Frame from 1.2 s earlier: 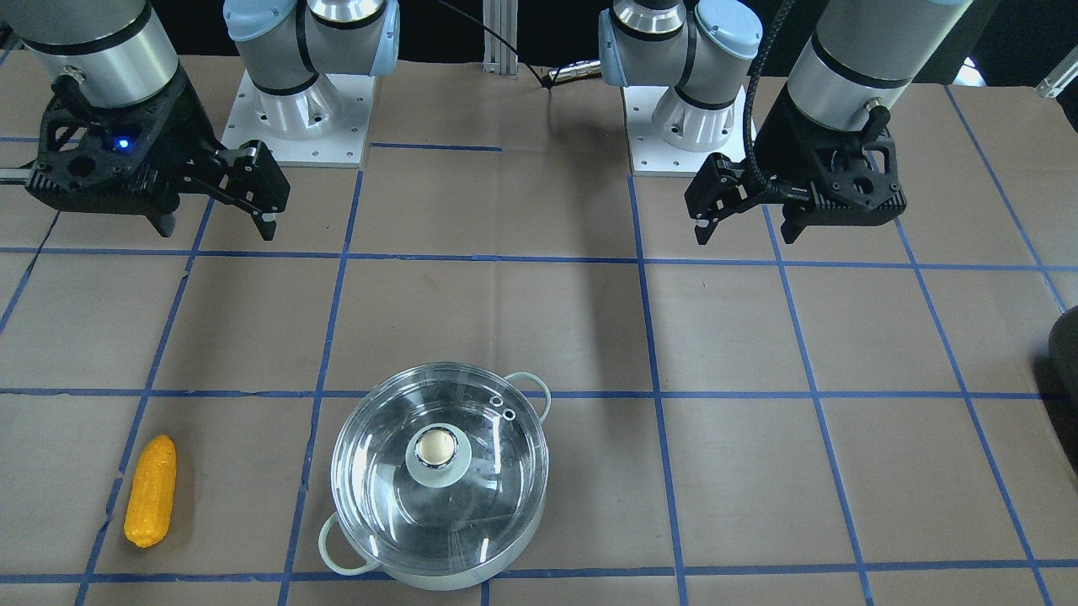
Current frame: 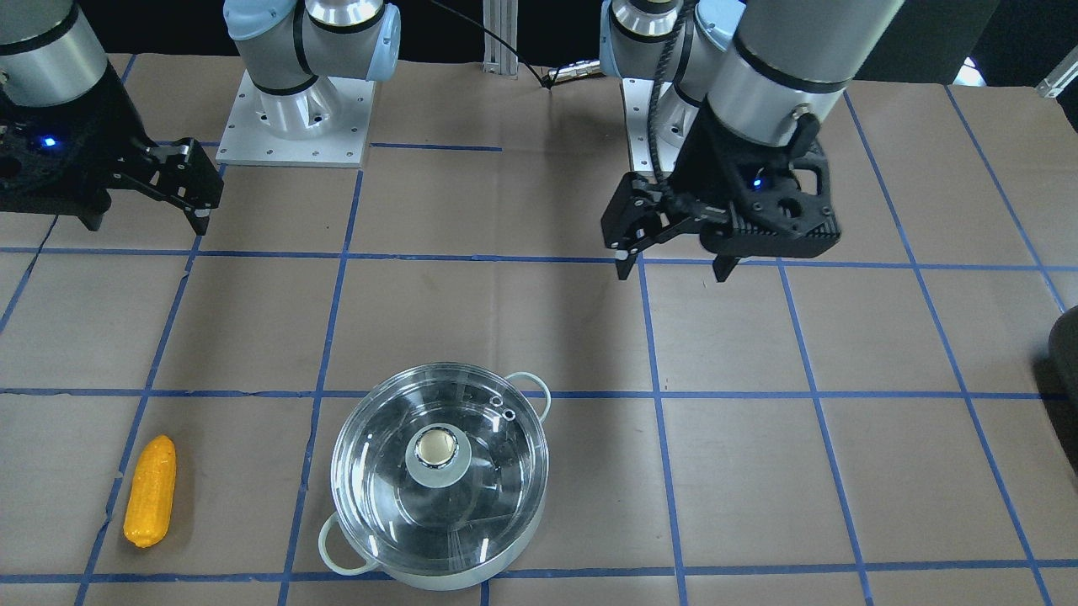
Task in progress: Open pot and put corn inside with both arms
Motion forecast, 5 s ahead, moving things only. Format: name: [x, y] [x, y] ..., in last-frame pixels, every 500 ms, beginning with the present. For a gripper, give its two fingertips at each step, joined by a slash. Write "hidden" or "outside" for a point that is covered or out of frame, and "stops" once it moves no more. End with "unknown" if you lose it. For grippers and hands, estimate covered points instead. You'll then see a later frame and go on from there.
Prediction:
yellow corn cob: [150, 492] [150, 492] [150, 492] [150, 492] [148, 494] [145, 496] [165, 473] [193, 443] [355, 450] [437, 460] [453, 471]
glass pot lid with knob: [440, 468] [440, 468] [440, 468] [440, 468] [438, 468] [437, 468] [577, 467] [758, 467] [766, 490] [768, 502] [766, 505]
robot's left gripper: [707, 278]/[619, 276] [509, 390]/[420, 393] [461, 435]/[377, 439] [464, 439]/[381, 441] [466, 442]/[390, 443] [454, 445]/[410, 445] [588, 436]/[542, 437] [783, 450]/[743, 448] [798, 472]/[764, 471] [801, 486]/[750, 484] [785, 461]/[718, 459]
robot's right gripper: [199, 230]/[100, 225] [121, 231]/[22, 227] [124, 343]/[37, 350] [149, 451]/[74, 462] [177, 473]/[112, 484] [165, 485]/[136, 491] [138, 461]/[107, 466] [215, 422]/[179, 427] [404, 426]/[372, 426] [470, 440]/[440, 438] [470, 461]/[442, 460]

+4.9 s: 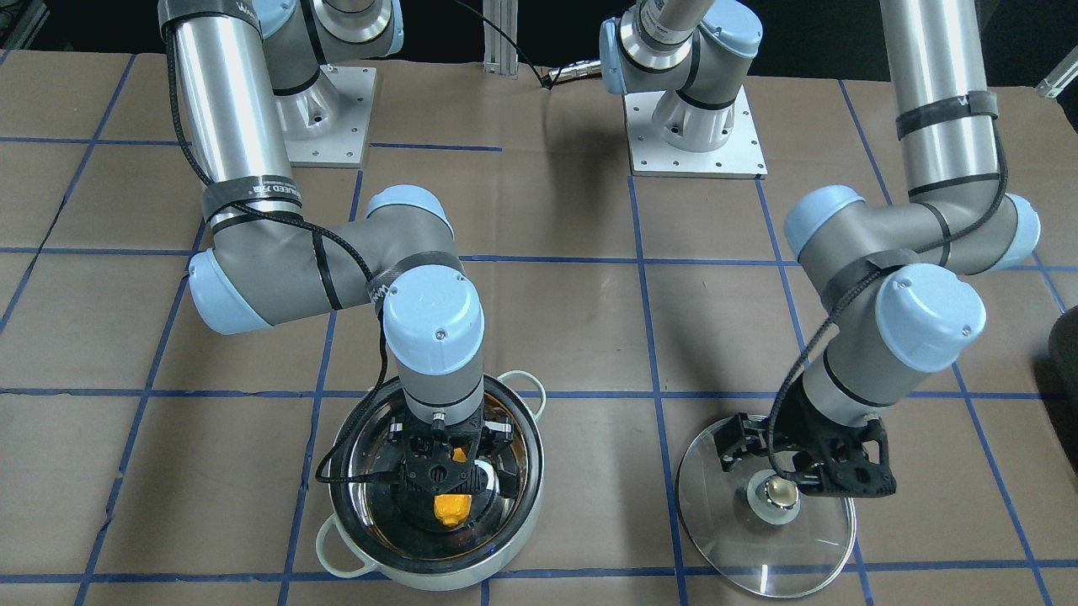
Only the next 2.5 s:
robot's left gripper: [791, 467]/[725, 465] [755, 364]/[674, 359] [754, 273]/[667, 264] [752, 246]/[667, 236] [756, 228]/[671, 219] [754, 211]/[671, 203]
robot's right gripper: [472, 459]/[444, 458] [466, 466]/[437, 465] [473, 435]/[396, 434] [384, 322]/[296, 314] [330, 241]/[243, 232] [302, 228]/[214, 222]

